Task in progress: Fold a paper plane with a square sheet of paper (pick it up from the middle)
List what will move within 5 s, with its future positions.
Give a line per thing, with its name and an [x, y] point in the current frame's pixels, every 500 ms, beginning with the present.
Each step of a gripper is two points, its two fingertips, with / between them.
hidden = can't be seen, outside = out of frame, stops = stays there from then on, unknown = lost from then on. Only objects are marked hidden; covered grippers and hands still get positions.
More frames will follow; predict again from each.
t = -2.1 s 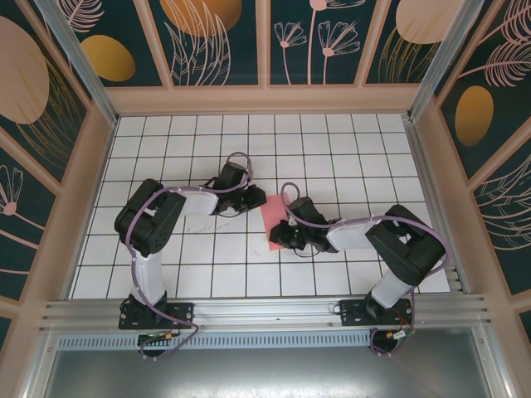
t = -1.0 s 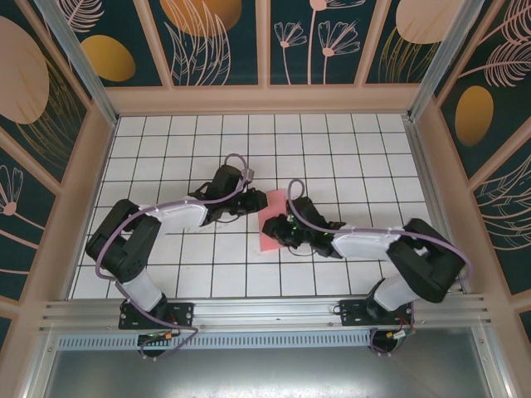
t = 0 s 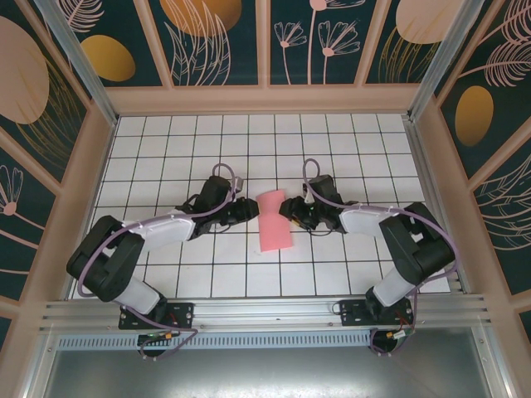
robot's left gripper: [254, 211]/[259, 210] [254, 222]/[262, 221] [269, 240]/[282, 248] [275, 240]/[289, 253] [278, 240]/[279, 241] [273, 242]/[274, 243] [271, 242]/[272, 242] [274, 243]/[274, 243] [270, 241]/[270, 242] [264, 234]/[264, 235] [261, 232]/[261, 232]
robot's right gripper: [280, 212]/[289, 218] [280, 214]/[282, 216] [279, 219]/[280, 220] [279, 219]/[280, 219] [280, 218]/[280, 218] [281, 217]/[286, 220] [282, 202]/[286, 204] [270, 205]/[273, 205] [273, 213]/[276, 213] stops

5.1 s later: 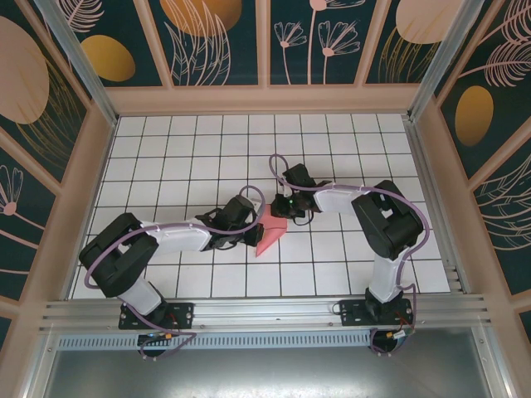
robot's right gripper: [273, 213]/[276, 213] [273, 213]/[276, 213] [273, 213]/[276, 213] [273, 213]/[276, 213] [272, 209]/[276, 210] [280, 228]/[281, 229] [261, 251]/[261, 251] [257, 249]/[258, 249] stops

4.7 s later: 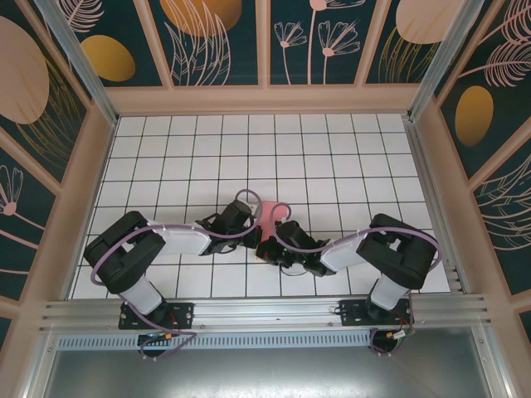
robot's right gripper: [256, 251]/[257, 252] [256, 254]/[257, 254] [259, 246]/[259, 246] [266, 242]/[267, 242] [268, 241]/[269, 241] [271, 243]/[271, 244] [276, 234]/[276, 234] [278, 230]/[279, 231] [283, 231]/[284, 231] [286, 225]/[287, 225] [287, 227]/[288, 228]

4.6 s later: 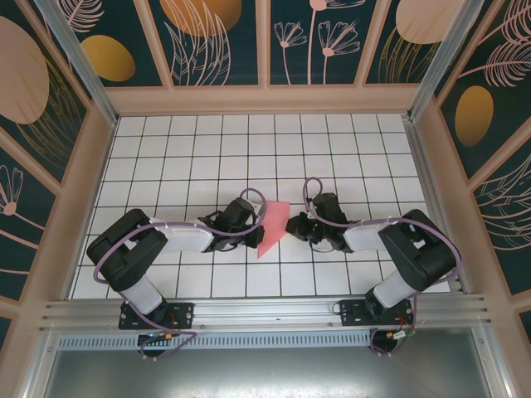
robot's left gripper: [261, 234]/[261, 235] [261, 234]/[261, 234] [261, 235]/[261, 235] [254, 224]/[261, 225] [267, 242]/[269, 242] [262, 247]/[263, 247] [262, 246]/[262, 246] [260, 246]/[261, 246] [260, 245]/[261, 245] [259, 245]/[259, 245] [252, 243]/[254, 243]
robot's right gripper: [286, 227]/[286, 228] [285, 223]/[286, 224] [274, 228]/[275, 229] [276, 232]/[277, 232] [276, 231]/[277, 232] [274, 230]/[276, 231] [264, 232]/[265, 232] [276, 233]/[276, 234] [287, 223]/[289, 224] [268, 231]/[269, 231] [269, 234]/[270, 234]

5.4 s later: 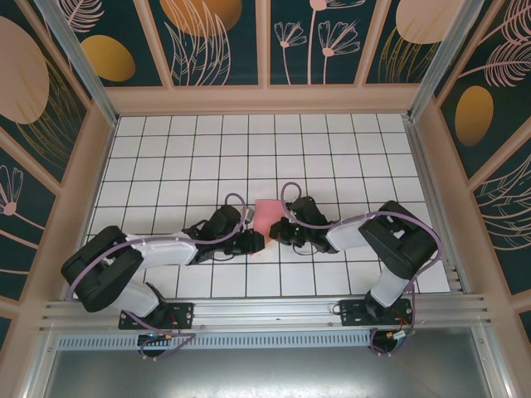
robot's left gripper: [262, 244]/[265, 244] [257, 249]/[259, 249] [251, 253]/[254, 253] [244, 257]/[247, 256] [257, 248]/[261, 247] [242, 258]/[245, 257] [248, 236]/[252, 236] [255, 234]/[259, 233] [254, 234]/[259, 233] [250, 233]/[259, 232] [258, 237]/[272, 238]
robot's right gripper: [269, 234]/[270, 234] [269, 234]/[270, 234] [268, 233]/[269, 234] [269, 233]/[269, 234] [268, 233]/[269, 234] [268, 233]/[269, 234] [271, 235]/[273, 236] [287, 229]/[295, 234] [269, 220]/[277, 224] [270, 214]/[279, 218] [272, 211]/[279, 214]

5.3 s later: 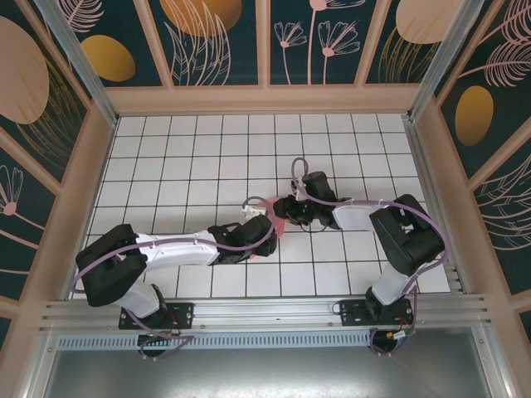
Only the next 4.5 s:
robot's left gripper: [256, 237]/[271, 239] [252, 243]/[266, 245] [255, 243]/[262, 244] [259, 244]/[261, 244] [265, 243]/[266, 244] [264, 248]/[265, 248] [262, 250]/[262, 250] [261, 250]/[261, 250] [256, 249]/[256, 249] [260, 252]/[261, 252]
robot's right gripper: [272, 212]/[278, 215] [271, 212]/[276, 215] [272, 213]/[276, 216] [273, 208]/[281, 213] [290, 218]/[297, 222] [280, 230]/[283, 231] [272, 227]/[273, 228] [273, 228]/[274, 228] [276, 234]/[277, 234] [277, 224]/[279, 225]

